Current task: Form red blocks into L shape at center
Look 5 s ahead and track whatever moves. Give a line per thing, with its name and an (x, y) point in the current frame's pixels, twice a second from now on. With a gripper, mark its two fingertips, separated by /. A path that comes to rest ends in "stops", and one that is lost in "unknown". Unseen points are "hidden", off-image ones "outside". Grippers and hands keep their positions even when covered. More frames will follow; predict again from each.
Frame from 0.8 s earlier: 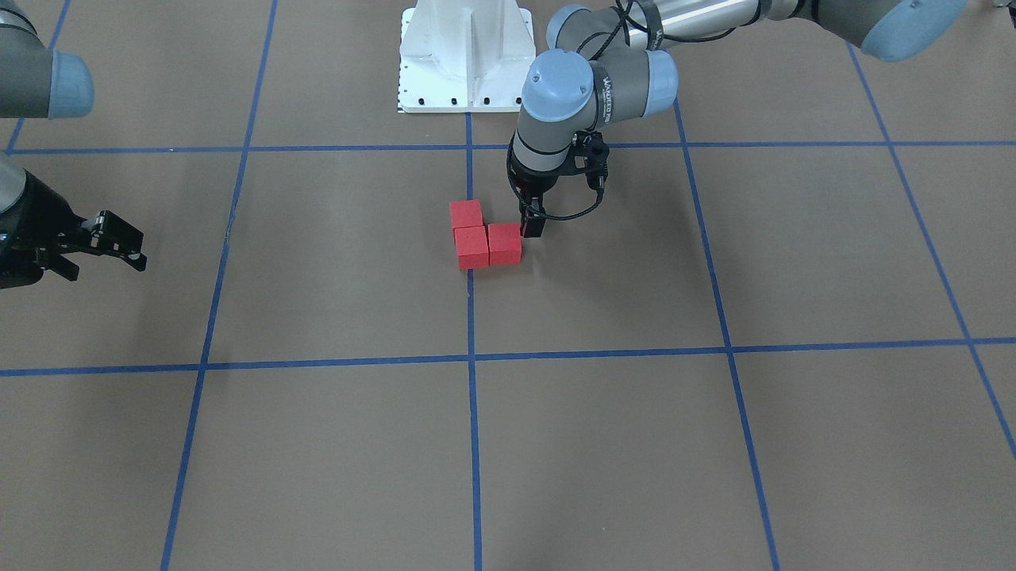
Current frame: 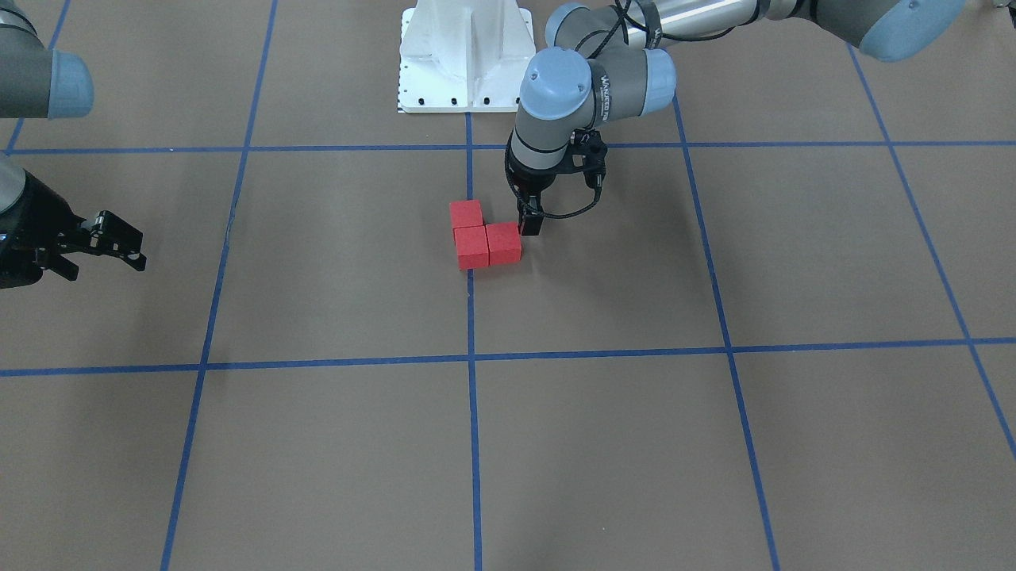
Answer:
robot's left gripper: (519, 189)/(523, 233) (518, 188)/(522, 232) (518, 188)/(522, 232) (518, 187)/(521, 232) (518, 185)/(522, 230) (556, 166)/(555, 210) (642, 162)/(626, 201) (765, 174)/(731, 204) (938, 209)/(887, 225) outside/(1003, 233) outside
robot's right gripper: (142, 267)/(80, 275) (142, 267)/(80, 275) (143, 266)/(81, 275) (143, 266)/(81, 275) (143, 266)/(81, 275) (142, 266)/(80, 274) (129, 268)/(66, 275) (51, 282)/outside outside outside outside

